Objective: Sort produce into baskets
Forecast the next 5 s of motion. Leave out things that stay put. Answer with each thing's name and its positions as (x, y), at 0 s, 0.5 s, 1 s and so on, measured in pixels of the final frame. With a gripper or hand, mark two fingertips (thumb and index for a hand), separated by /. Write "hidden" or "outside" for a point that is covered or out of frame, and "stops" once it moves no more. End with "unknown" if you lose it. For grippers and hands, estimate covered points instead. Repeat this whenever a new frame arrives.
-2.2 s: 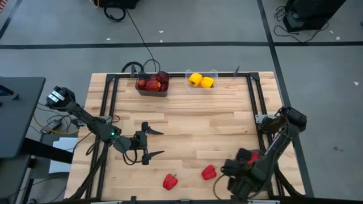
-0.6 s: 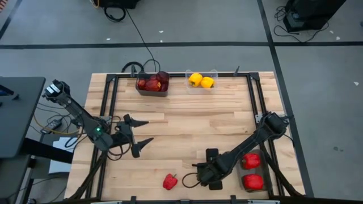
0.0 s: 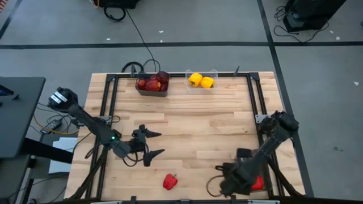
small red bell pepper: (170, 182) (170, 182) (170, 182) (170, 182) (170, 182) (174, 183) (176, 182) (176, 182) (181, 179) (186, 176) hidden
robot's left gripper: (162, 134)/(165, 149) (163, 134)/(166, 150) (169, 148)/(168, 167) (161, 153)/(160, 170) (162, 163)/(162, 179) (170, 161)/(171, 176) (170, 159)/(170, 175) (166, 170)/(164, 186) (174, 164)/(175, 179) (179, 159)/(180, 175) (177, 157)/(178, 173)
robot's right gripper: (244, 178)/(245, 165) (252, 183)/(255, 168) (219, 176)/(221, 159) (179, 180)/(176, 163) (179, 182)/(175, 165) (184, 186)/(179, 170) (183, 185)/(181, 168) (181, 185)/(179, 168) (184, 188)/(181, 172) (185, 185)/(184, 174) (207, 176)/(207, 164)

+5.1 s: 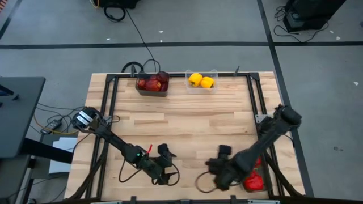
robot's left gripper: (177, 156)/(178, 172) (178, 155)/(179, 170) (180, 149)/(180, 165) (170, 133)/(174, 149) (157, 121)/(160, 135) (153, 105)/(157, 118) (145, 108)/(146, 110) (141, 109)/(141, 109) (142, 109)/(142, 109) (137, 106)/(137, 106) (137, 106)/(137, 106)
robot's right gripper: (215, 173)/(216, 162) (240, 167)/(245, 155) (233, 159)/(240, 145) (202, 146)/(209, 133) (177, 141)/(178, 133) (185, 123)/(185, 121) (208, 116)/(208, 116) (214, 117)/(214, 117) (219, 116)/(219, 116) (223, 114)/(223, 114) (228, 112)/(228, 111)

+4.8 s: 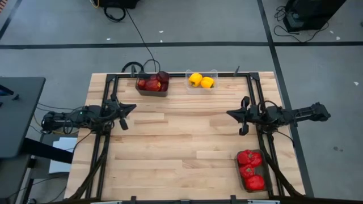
human hand: outside outside outside outside outside outside outside (10, 202)/(3, 201) (9, 198)/(6, 193) (11, 199)/(4, 196) (10, 200)/(4, 198)
robot's left gripper: (137, 106)/(137, 106) (138, 106)/(138, 106) (140, 111)/(141, 111) (142, 113)/(142, 113) stops

